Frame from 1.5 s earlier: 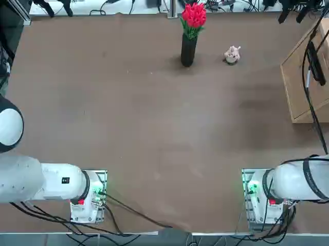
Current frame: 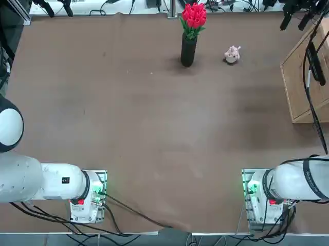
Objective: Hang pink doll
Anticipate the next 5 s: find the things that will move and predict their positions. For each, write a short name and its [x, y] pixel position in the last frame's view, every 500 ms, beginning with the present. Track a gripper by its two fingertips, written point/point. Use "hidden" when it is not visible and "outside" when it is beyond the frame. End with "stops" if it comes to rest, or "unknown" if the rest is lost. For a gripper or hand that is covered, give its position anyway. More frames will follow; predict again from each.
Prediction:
pink plush doll: [232, 55] [232, 55] [232, 55] [232, 55] [232, 55] [232, 55] [232, 55] [232, 55] [233, 54] [233, 53] [237, 49]
right gripper: [282, 30]/[301, 30] [263, 29]/[278, 34] [243, 29]/[255, 39] [231, 39]/[241, 50] [229, 46]/[236, 57] [229, 49]/[235, 59] [228, 53]/[232, 63] [228, 54]/[232, 63] [229, 54]/[231, 62] [230, 53]/[231, 59] [234, 49]/[233, 53]

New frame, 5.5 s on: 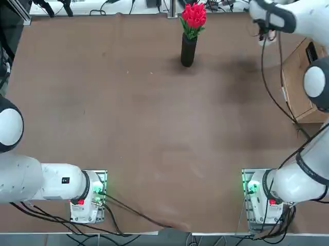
pink plush doll: [267, 37] [292, 33] [295, 36] [297, 37] [298, 35] [297, 36] [298, 38] stops
right gripper: [263, 37]/[261, 40] [287, 32]/[284, 35] [292, 34]/[289, 37] [294, 35]/[290, 38] [294, 34]/[291, 36] [293, 35]/[290, 38] [294, 38]/[291, 40] stops

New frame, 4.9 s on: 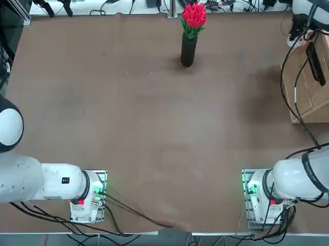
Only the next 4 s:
right gripper: [295, 38]/[291, 40] [292, 36]/[293, 43] [290, 28]/[294, 41] [290, 16]/[297, 30] [286, 10]/[301, 20] [285, 11]/[303, 14] [285, 13]/[304, 11] [283, 18]/[302, 19] [282, 22]/[301, 23]

